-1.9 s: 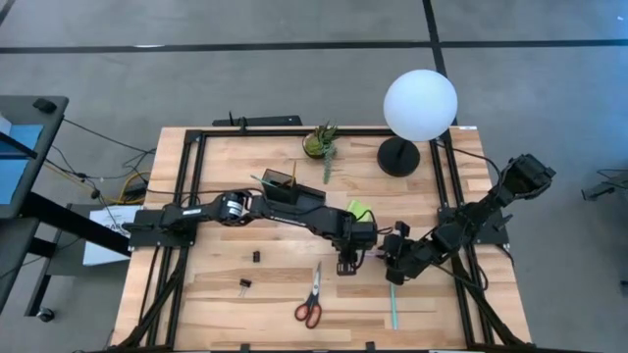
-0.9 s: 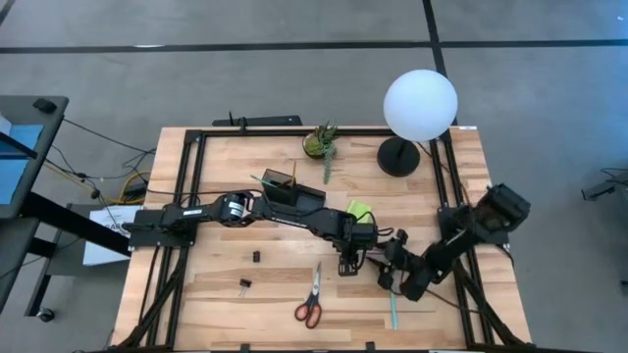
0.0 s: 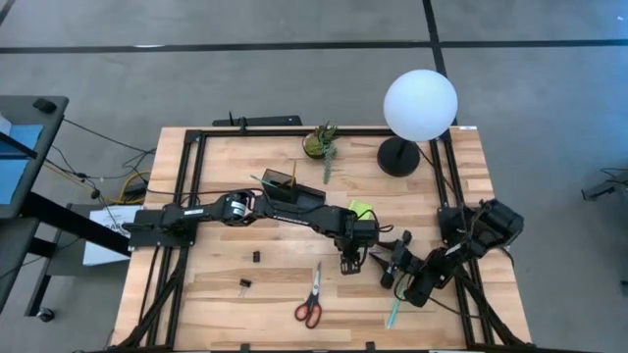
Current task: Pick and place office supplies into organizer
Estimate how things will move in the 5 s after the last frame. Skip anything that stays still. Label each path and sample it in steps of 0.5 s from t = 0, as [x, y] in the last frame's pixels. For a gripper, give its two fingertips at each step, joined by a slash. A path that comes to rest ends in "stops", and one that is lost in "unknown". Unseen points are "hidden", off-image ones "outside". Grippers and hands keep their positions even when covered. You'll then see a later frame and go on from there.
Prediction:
light purple pen: [366, 253] [365, 252] [365, 252] hidden [361, 245] [339, 218] [317, 190] [293, 185] [277, 182] [274, 181] [271, 179]
robot's left gripper: [352, 248]/[353, 258] [351, 253]/[352, 262] [353, 249]/[354, 258] [364, 239]/[367, 247] [348, 179]/[353, 187] [282, 113]/[290, 121] [253, 107]/[260, 116] [230, 96]/[238, 105] [217, 96]/[226, 106] stops
robot's right gripper: [373, 256]/[378, 246] [370, 254]/[374, 244] [369, 257]/[371, 249] [370, 256]/[371, 252] [367, 257]/[368, 255] [345, 247]/[346, 245] [325, 196]/[326, 193] [305, 192]/[305, 190] [295, 184]/[296, 182] [297, 175]/[297, 173] [289, 177]/[291, 171]

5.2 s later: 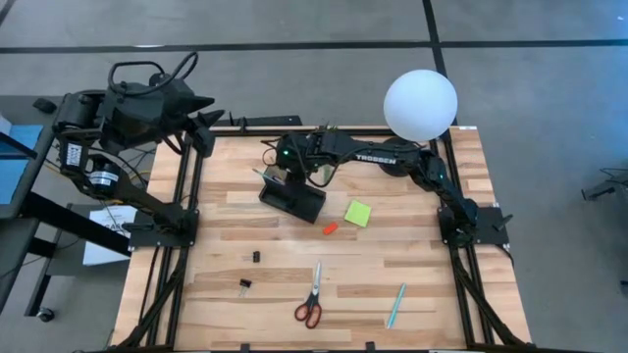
light blue pen: [396, 306] [396, 306] [396, 306] [396, 306] [396, 306] [396, 306] [396, 306] [395, 307] [392, 308] [372, 298] [334, 279]
robot's left gripper: [215, 101]/[224, 111] [217, 105]/[226, 114] [254, 133]/[262, 142] [301, 201]/[310, 211] [314, 226]/[325, 234] [314, 226]/[325, 233] [314, 227]/[325, 234] [314, 227]/[325, 234] [314, 227]/[325, 234] [315, 233]/[326, 239] [290, 205]/[300, 211]
robot's right gripper: [288, 179]/[290, 171] [327, 215]/[327, 210] [375, 237]/[372, 231] [423, 283]/[418, 278] [417, 304]/[411, 300] [405, 305]/[400, 302] [400, 305]/[396, 302] [399, 302]/[396, 300] [394, 305]/[393, 305] [377, 296]/[376, 295] [336, 251]/[336, 251]

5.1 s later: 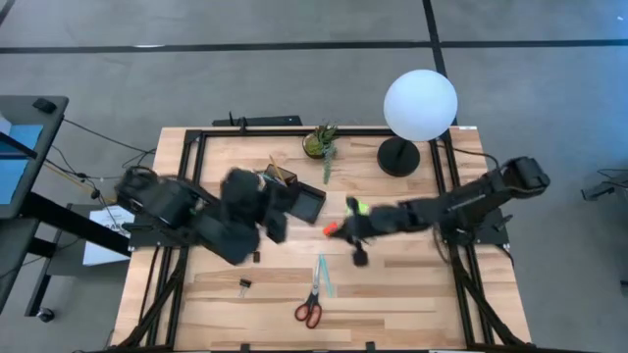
robot's left gripper: [281, 194]/[291, 200] [286, 233]/[295, 242] [316, 241]/[322, 246] [310, 240]/[316, 243] [319, 250]/[326, 253] [322, 245]/[328, 248] [320, 248]/[326, 251] [320, 258]/[325, 260] [326, 257]/[326, 257] [329, 252]/[329, 252] [326, 251]/[332, 254]
robot's right gripper: [327, 237]/[327, 237] [336, 249]/[336, 249] [392, 240]/[392, 240] [420, 232]/[420, 232] [411, 236]/[411, 236] stops

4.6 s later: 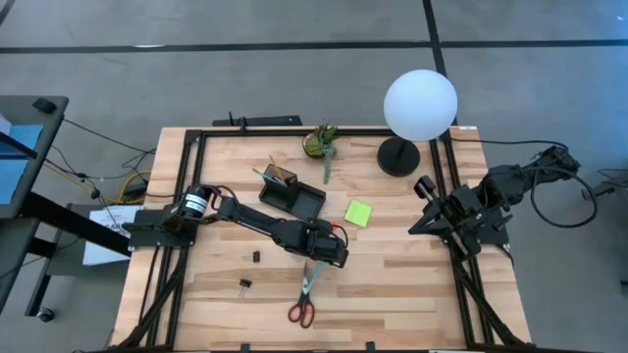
robot's left gripper: [329, 252]/[329, 252] [326, 250]/[333, 253] [324, 253]/[330, 256] [323, 254]/[328, 257] [320, 258]/[328, 263] [312, 278]/[321, 284] [308, 279]/[316, 285] [306, 281]/[308, 283] [320, 263]/[321, 264] [300, 201]/[301, 202] [295, 185]/[295, 185]
robot's right gripper: [408, 232]/[408, 232] [408, 232]/[408, 232] [406, 234]/[406, 234] [403, 237]/[403, 237] [399, 249]/[399, 249] [399, 249]/[399, 249] [399, 248]/[399, 248] [399, 248]/[399, 248] [399, 248]/[399, 248] [407, 258]/[407, 258] [417, 269]/[417, 269]

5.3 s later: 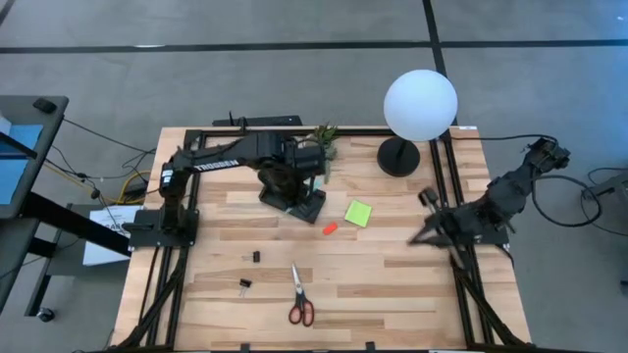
light blue pen: [302, 198] [301, 196] [295, 191] [295, 190] [294, 189] [293, 187] [290, 186] [287, 184] [273, 167] [266, 161] [269, 168]
robot's left gripper: [295, 205]/[296, 206] [294, 205]/[294, 205] [292, 197]/[292, 197] [292, 191]/[293, 192] [292, 190]/[293, 191] [292, 190]/[293, 191] [291, 185]/[295, 189] [292, 150]/[297, 155] [246, 88]/[250, 95] [233, 97]/[239, 105] [233, 101]/[238, 109]
robot's right gripper: [408, 245]/[408, 245] [353, 200]/[353, 192] [304, 186]/[304, 175] [298, 182]/[298, 174] [297, 182]/[296, 178] [297, 181]/[297, 180] [295, 183]/[295, 181] [298, 188]/[298, 186] [266, 169]/[266, 167] [256, 157]/[256, 156] [258, 164]/[260, 161]

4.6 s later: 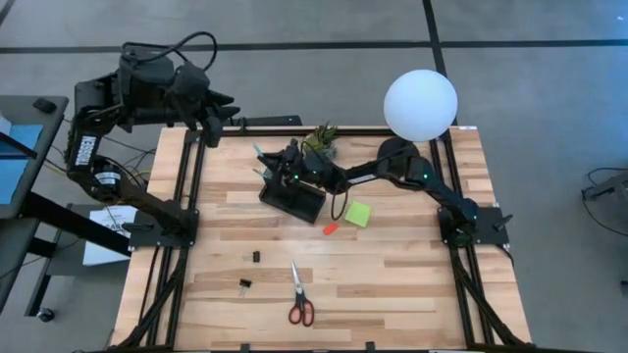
light blue pen: [265, 160] [270, 170] [274, 176] [275, 176] [275, 176] [275, 176] [275, 176] [275, 176] [275, 176] [275, 176] hidden
scissors with red and black handles: [300, 298] [300, 298] [300, 298] [300, 298] [300, 298] [300, 298] [300, 298] [299, 296] [296, 294] [290, 280] [291, 229]
robot's left gripper: [234, 100]/[239, 108] [233, 101]/[238, 109] [232, 100]/[237, 108] [233, 127]/[238, 133] [248, 195]/[254, 200] [280, 285]/[286, 290] [294, 308]/[300, 315] [285, 306]/[291, 312] [278, 304]/[282, 308] [280, 294]/[281, 294] [276, 238]/[276, 238]
robot's right gripper: [257, 156]/[258, 155] [258, 165]/[260, 161] [257, 154]/[260, 149] [299, 202]/[298, 197] [352, 254]/[351, 251] [364, 259]/[362, 256] [365, 254]/[364, 251] [377, 248]/[376, 245] [377, 248]/[376, 245] [377, 249]/[376, 246] [395, 262]/[394, 261]

